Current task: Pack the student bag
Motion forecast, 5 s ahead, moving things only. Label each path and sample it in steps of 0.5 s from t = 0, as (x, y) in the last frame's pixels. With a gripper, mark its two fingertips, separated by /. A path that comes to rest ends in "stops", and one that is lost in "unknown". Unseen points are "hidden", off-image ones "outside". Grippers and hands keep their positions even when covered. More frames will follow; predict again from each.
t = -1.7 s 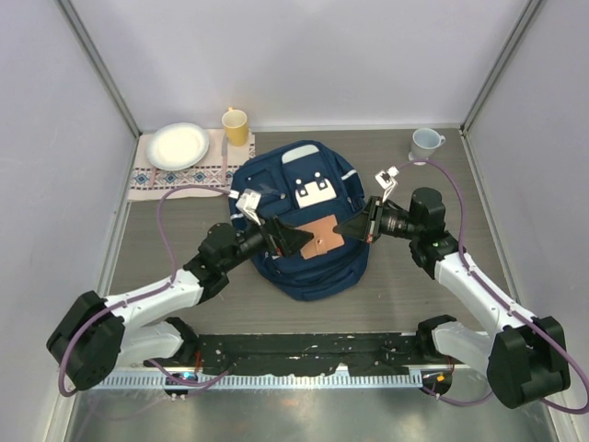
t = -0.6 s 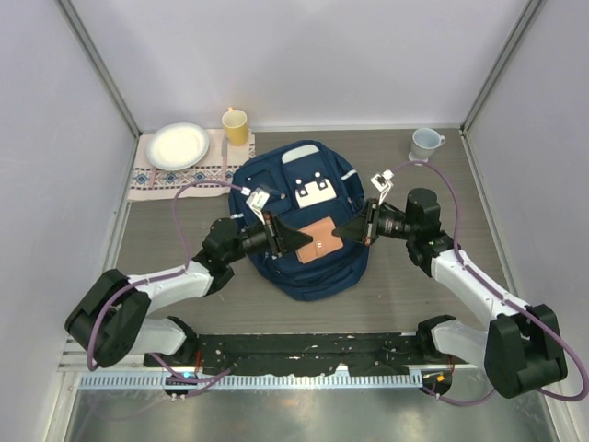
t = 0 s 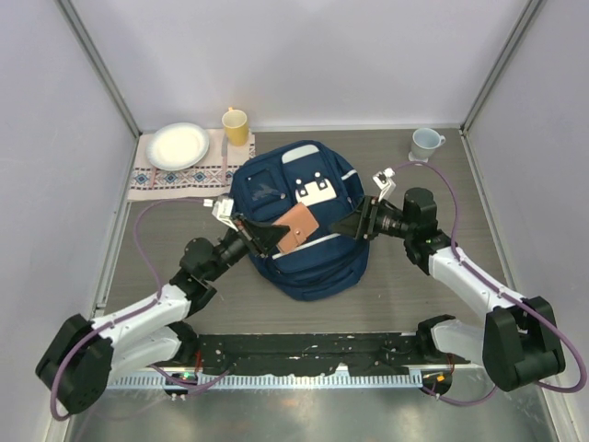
tan leather wallet: (295, 227) (286, 223) (287, 223) (291, 224) (293, 224) (308, 222) (363, 214) (391, 213) stops
robot's left gripper: (286, 225)/(288, 226) (266, 216)/(268, 216) (279, 222)/(281, 222) (284, 222)/(286, 222) (285, 221)/(287, 221) (277, 219)/(293, 224) (279, 226)/(306, 238) (305, 240)/(331, 262) (309, 242)/(331, 264) (309, 241)/(330, 261) (320, 250)/(328, 258)
robot's right gripper: (329, 228)/(337, 227) (306, 229)/(310, 228) (298, 225)/(300, 226) (297, 222)/(300, 224) (298, 219)/(298, 219) (304, 218)/(305, 218) (358, 210)/(360, 211) (396, 210)/(399, 212) stops

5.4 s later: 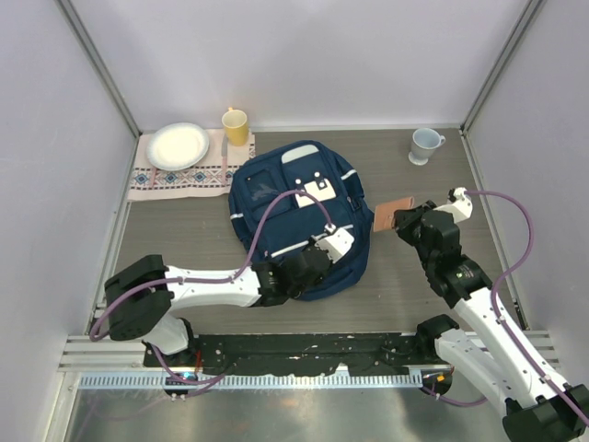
tan leather wallet: (393, 214) (393, 212) (370, 224) (355, 232) hidden hidden hidden (328, 230) (328, 230) hidden hidden
robot's left gripper: (324, 249)/(324, 249) (318, 233)/(319, 233) (320, 218)/(320, 219) (325, 214)/(325, 215) (326, 215)/(327, 215) (327, 216)/(328, 216) (322, 218)/(323, 218) (323, 220)/(324, 221) stops
robot's right gripper: (398, 213)/(401, 215) (401, 209)/(403, 211) (375, 220)/(377, 221) (357, 233)/(359, 234) (343, 230)/(345, 231) (327, 226)/(328, 227) (317, 224)/(318, 226) (324, 222)/(330, 228) (328, 227)/(329, 228) (323, 222)/(324, 223) (327, 218)/(332, 223)

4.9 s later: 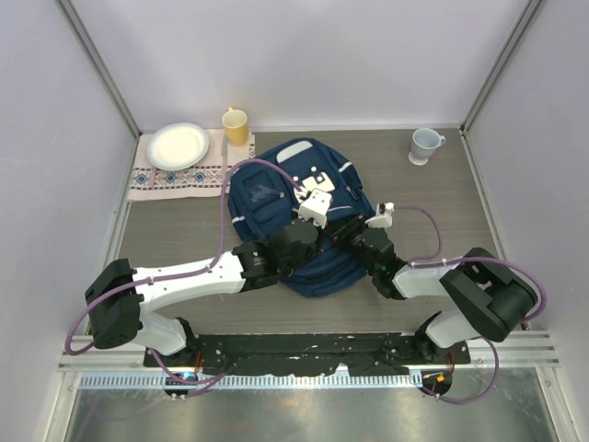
robot's left gripper: (323, 224)/(323, 224) (324, 225)/(324, 225) (324, 225)/(324, 226) (300, 220)/(327, 236) (252, 230)/(279, 232) (263, 239)/(284, 240) (268, 238)/(280, 239) (272, 237)/(278, 237) (281, 237)/(283, 236) (286, 239)/(288, 238) (286, 239)/(288, 239)
robot's right gripper: (324, 219)/(327, 222) (334, 221)/(341, 228) (357, 220)/(365, 230) (370, 215)/(380, 228) (345, 220)/(360, 231) (349, 222)/(364, 234) (347, 224)/(359, 233) (351, 226)/(352, 227) (353, 212)/(355, 213) (353, 208)/(356, 210) (352, 200)/(366, 206)

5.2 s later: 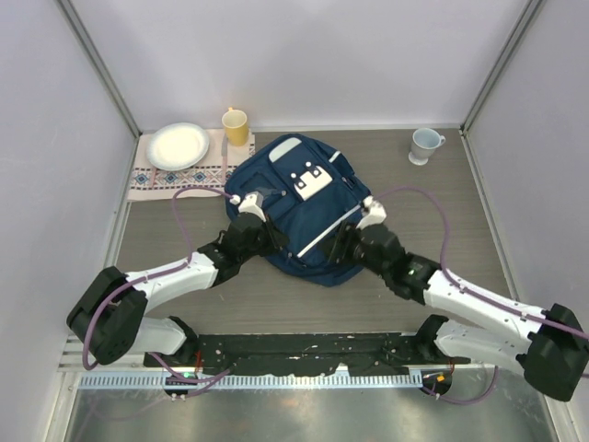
robot's left gripper: (286, 239)/(288, 239) (286, 239)/(288, 239) (286, 239)/(288, 239) (286, 239)/(287, 238) (285, 239)/(287, 239) (286, 238)/(288, 238) (287, 236)/(289, 236) (287, 237)/(288, 237) (283, 239)/(285, 239) (278, 244)/(286, 245) (256, 257)/(278, 251)
robot's right gripper: (320, 244)/(334, 245) (288, 278)/(299, 277) (279, 264)/(289, 264) (285, 263)/(293, 263) (280, 258)/(287, 259) (285, 256)/(288, 256) (294, 257)/(295, 257) (313, 267)/(314, 267) (326, 269)/(326, 269) (321, 277)/(321, 276) (321, 277)/(321, 277)

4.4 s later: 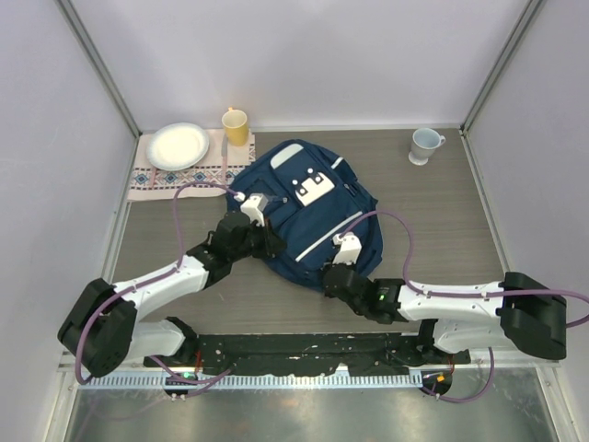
navy blue backpack: (304, 215) (304, 216) (305, 216) (305, 216) (306, 217) (306, 222) (304, 229) stops
robot's left gripper: (283, 243)/(285, 243) (259, 254)/(281, 250) (267, 266)/(287, 257) (283, 264)/(298, 250) (301, 257)/(302, 256) (288, 255)/(289, 254) (270, 255)/(272, 254) (246, 258)/(266, 250) (246, 272)/(260, 256) (257, 267)/(269, 251) (249, 259)/(262, 244)

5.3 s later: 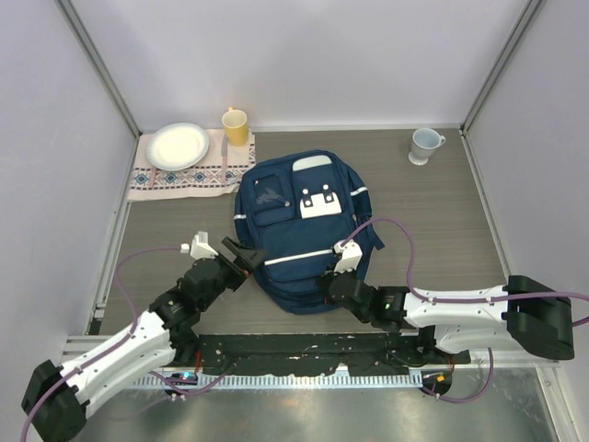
robot's left gripper: (251, 267)/(266, 251) (261, 270)/(275, 255) (265, 265)/(268, 262) (259, 256)/(260, 256) (248, 252)/(248, 252) (243, 252)/(252, 247) (238, 248)/(258, 240) (282, 252)/(307, 275) (296, 245)/(317, 272) (303, 251)/(317, 268) (312, 261)/(313, 261)
robot's right gripper: (320, 280)/(321, 279) (320, 280)/(321, 279) (320, 280)/(321, 279) (321, 278)/(321, 278) (333, 270)/(334, 270) (337, 264)/(338, 264) stops

